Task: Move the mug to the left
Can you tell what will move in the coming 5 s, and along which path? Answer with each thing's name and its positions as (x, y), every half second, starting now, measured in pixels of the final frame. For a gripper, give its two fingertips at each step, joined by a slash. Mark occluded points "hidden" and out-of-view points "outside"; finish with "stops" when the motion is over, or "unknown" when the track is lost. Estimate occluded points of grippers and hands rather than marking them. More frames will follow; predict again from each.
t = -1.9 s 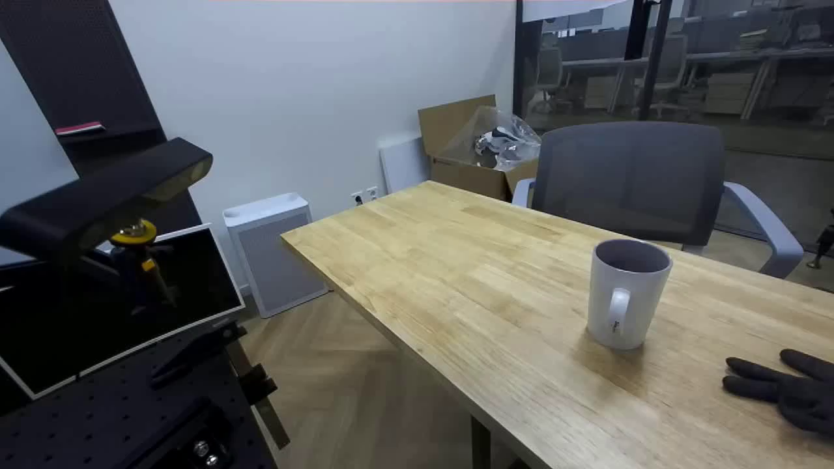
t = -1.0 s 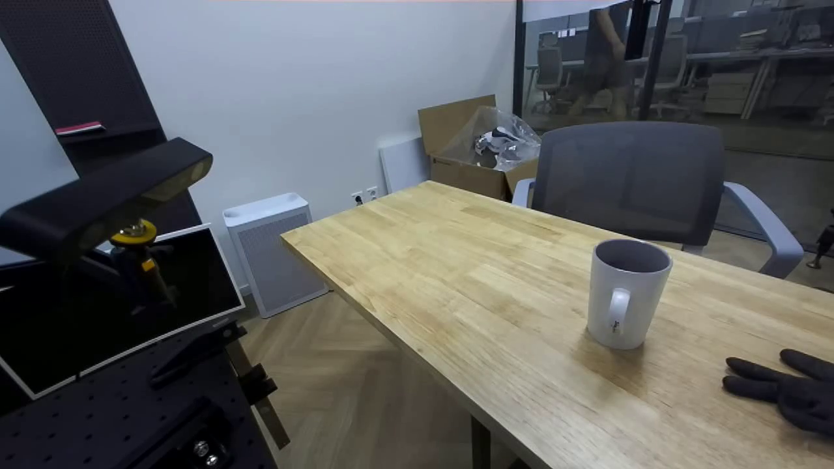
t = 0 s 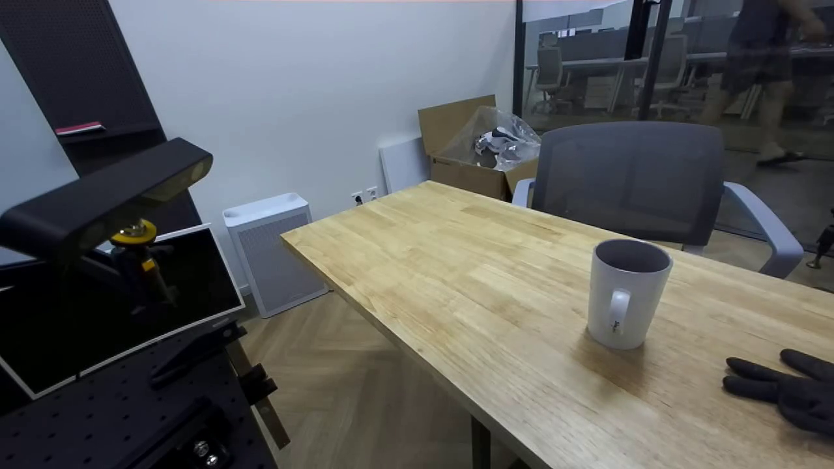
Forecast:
gripper: outside outside/(489, 5) (606, 32)/(541, 37) (623, 83)/(559, 81) (641, 106)/(574, 102) (646, 111)/(578, 106) (638, 129)/(572, 122) (658, 176)/(590, 163) (665, 204)/(598, 187) (655, 227)/(591, 207) (641, 242)/(581, 221)

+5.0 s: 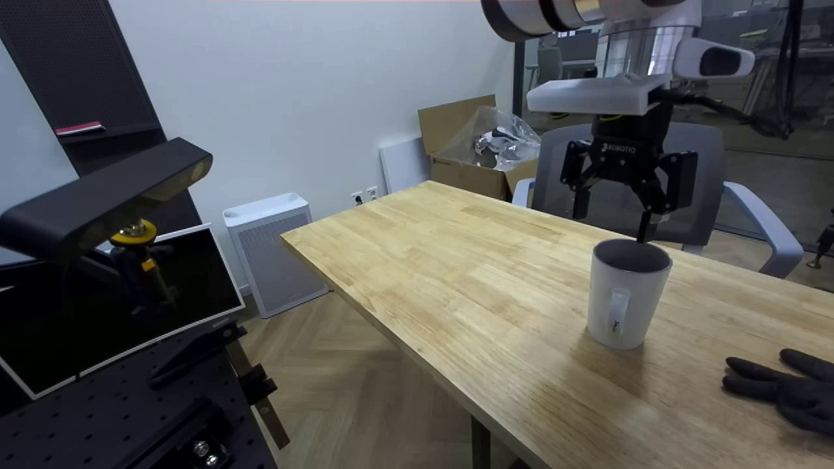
white mug: (628, 293) (628, 293) (628, 293) (628, 293) (628, 293) (628, 293) (639, 295) (635, 280) (619, 255) (600, 230) (563, 224)
gripper: (641, 242)/(581, 221) (627, 253)/(570, 232) (623, 260)/(567, 239) (624, 260)/(568, 238) (628, 267)/(572, 244) (626, 280)/(586, 262) (615, 277)/(604, 272) (625, 260)/(619, 257) (628, 226)/(622, 224) (578, 213)/(572, 211) (541, 207)/(537, 206)

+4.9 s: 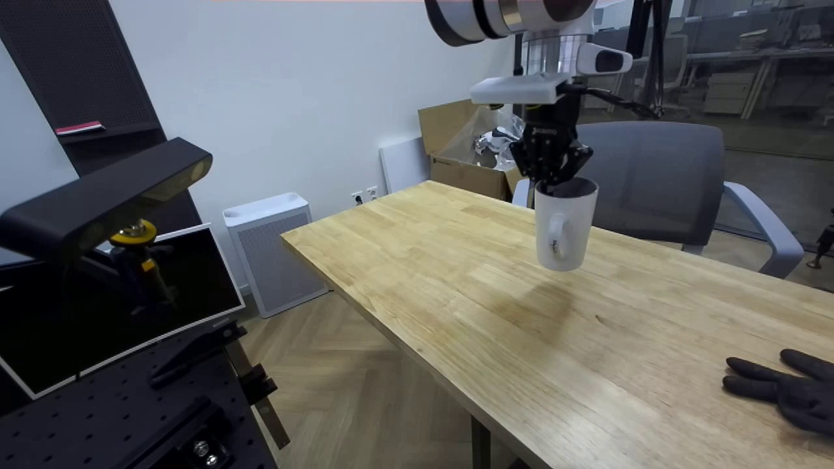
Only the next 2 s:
white mug: (564, 223) (553, 230) (558, 242) (565, 253) (569, 262)
gripper: (544, 208)/(540, 206) (533, 214)/(528, 213) (538, 234)/(534, 232) (542, 243)/(537, 242) (557, 247)/(543, 242)

